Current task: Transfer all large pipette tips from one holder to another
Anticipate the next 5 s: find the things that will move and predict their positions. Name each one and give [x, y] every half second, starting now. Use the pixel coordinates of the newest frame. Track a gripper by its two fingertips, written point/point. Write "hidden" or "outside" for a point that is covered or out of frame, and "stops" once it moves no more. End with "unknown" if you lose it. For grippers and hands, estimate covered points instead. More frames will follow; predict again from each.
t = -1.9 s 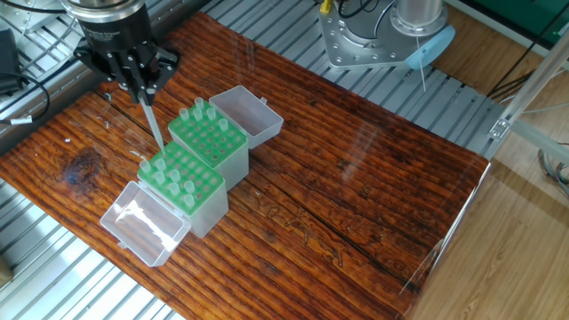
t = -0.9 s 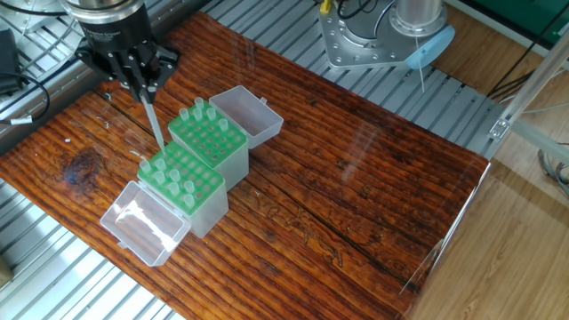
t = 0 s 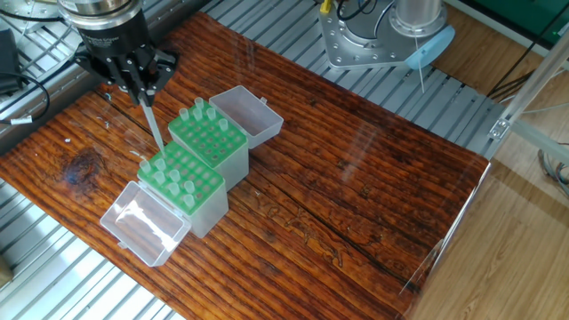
clear large pipette tip: [152, 125] [152, 130] [165, 165] stops
gripper: [153, 98]/[142, 97] [154, 102]/[138, 101] [156, 104]/[136, 103] [168, 100]/[149, 99] [192, 105]/[175, 103] [218, 115]/[201, 113] [229, 122]/[211, 121] [231, 123]/[214, 122] stops

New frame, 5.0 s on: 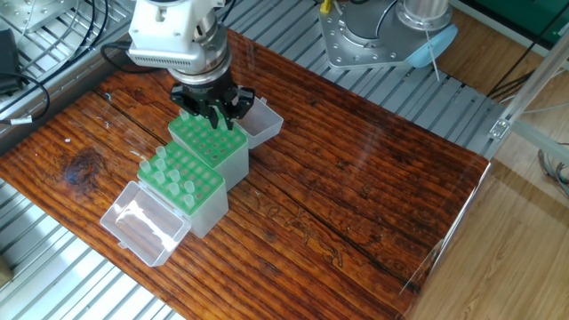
clear large pipette tip: [228, 137] [228, 137] [228, 137] [228, 136] [228, 136] [228, 136] [228, 136] [226, 135] [225, 133] [223, 122] [220, 112]
gripper: [233, 124]/[217, 123] [233, 125]/[217, 123] [232, 125]/[219, 124] [230, 125]/[222, 124] [230, 123]/[223, 122] [230, 122]/[223, 121] [228, 121]/[221, 120] [229, 118]/[221, 118] [229, 112]/[221, 112] [227, 106]/[219, 105] [222, 99]/[214, 98]

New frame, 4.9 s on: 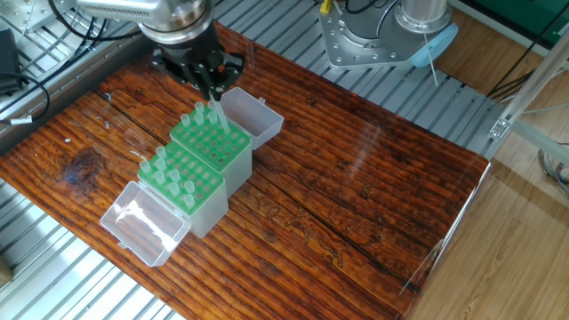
clear large pipette tip: [220, 115] [218, 104] [213, 96] [204, 96] [177, 110] [160, 122] [156, 129] [162, 131] [165, 133] stops
gripper: [220, 92]/[211, 92] [216, 81]/[207, 80] [212, 68]/[203, 67] [202, 68]/[192, 67] [183, 77]/[173, 76] [159, 92]/[148, 91] [155, 99]/[144, 98] [159, 104]/[149, 103] [164, 105]/[154, 105] [165, 109]/[155, 108] [166, 110]/[156, 109]

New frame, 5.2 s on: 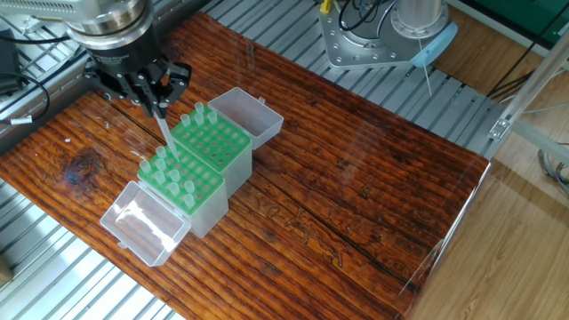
clear large pipette tip: [166, 135] [167, 135] [166, 136] [165, 137] [163, 137] [165, 139] [164, 139] [164, 140] [167, 147] [178, 167] [180, 172]
gripper: [166, 110]/[156, 109] [166, 109]/[156, 108] [164, 110]/[154, 109] [163, 111]/[153, 110] [162, 111]/[152, 111] [164, 112]/[154, 112] [162, 112]/[152, 111] [163, 113]/[152, 113] [165, 117]/[149, 117] [165, 120]/[146, 120] [172, 119]/[154, 118]

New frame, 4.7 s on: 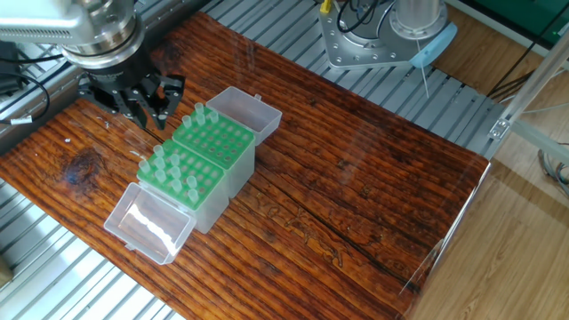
gripper: [166, 121]/[146, 120] [177, 117]/[159, 117] [202, 117]/[186, 116] [197, 120]/[181, 118] [190, 126]/[167, 120] [186, 128]/[167, 121] [189, 129]/[171, 122] [193, 127]/[175, 120] [196, 126]/[179, 119] [196, 124]/[181, 119] [194, 123]/[183, 119]

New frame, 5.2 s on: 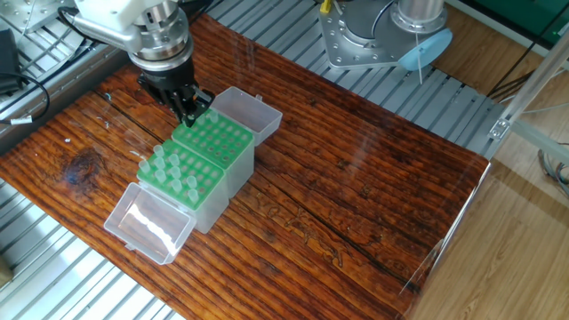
clear large pipette tip: [191, 134] [191, 133] [190, 131] [188, 126] [187, 122] [185, 117] [183, 112] [181, 108] [179, 105] [177, 100] [173, 94]
gripper: [193, 123]/[185, 120] [192, 122]/[184, 119] [190, 119]/[183, 116] [189, 114]/[182, 112] [187, 109]/[180, 106] [186, 102]/[178, 100] [183, 97]/[176, 94] [181, 91]/[174, 88] [179, 84]/[171, 81] [175, 76]/[168, 74] [172, 70]/[164, 67]

